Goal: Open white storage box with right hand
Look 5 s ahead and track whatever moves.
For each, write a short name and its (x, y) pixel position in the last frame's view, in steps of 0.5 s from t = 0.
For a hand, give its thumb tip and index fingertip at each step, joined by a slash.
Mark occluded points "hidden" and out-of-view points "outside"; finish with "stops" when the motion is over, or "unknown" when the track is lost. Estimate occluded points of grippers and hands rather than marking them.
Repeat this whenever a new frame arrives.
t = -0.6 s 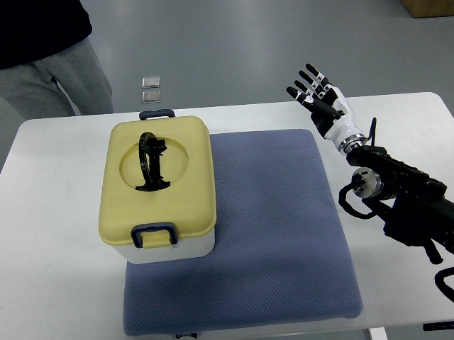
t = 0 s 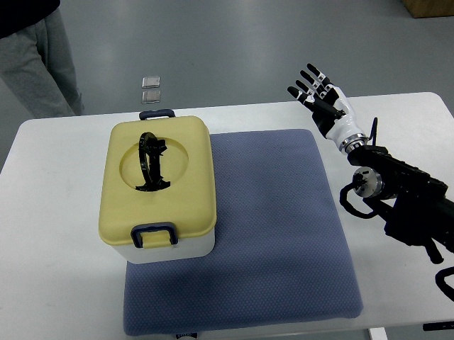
yellow lid with black handle: (157, 177) (157, 177) (157, 177) (157, 177) (157, 177) (157, 177) (157, 177) (157, 177) (159, 182) (144, 163) (191, 121)
white and black robot hand: (306, 102)/(289, 89) (307, 102)/(291, 89) (303, 99)/(292, 86) (267, 85)/(272, 64) (196, 98)/(173, 39) (173, 142)/(116, 99) (174, 165)/(112, 155) (170, 165)/(130, 168) (164, 164)/(142, 170) (162, 130)/(141, 134) (212, 86)/(191, 86)

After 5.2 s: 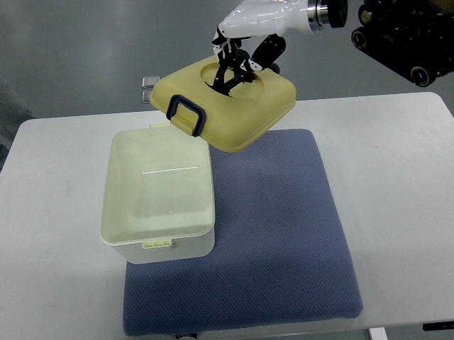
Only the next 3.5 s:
yellow lid with black handle: (224, 99) (244, 122) (264, 145) (280, 165) (281, 171) stops
white and black robot hand: (244, 68)/(224, 65) (263, 95)/(244, 92) (282, 122)/(263, 118) (298, 145)/(279, 141) (297, 153)/(274, 147) (291, 151)/(252, 128) (276, 118)/(253, 78) (293, 73)/(301, 63)

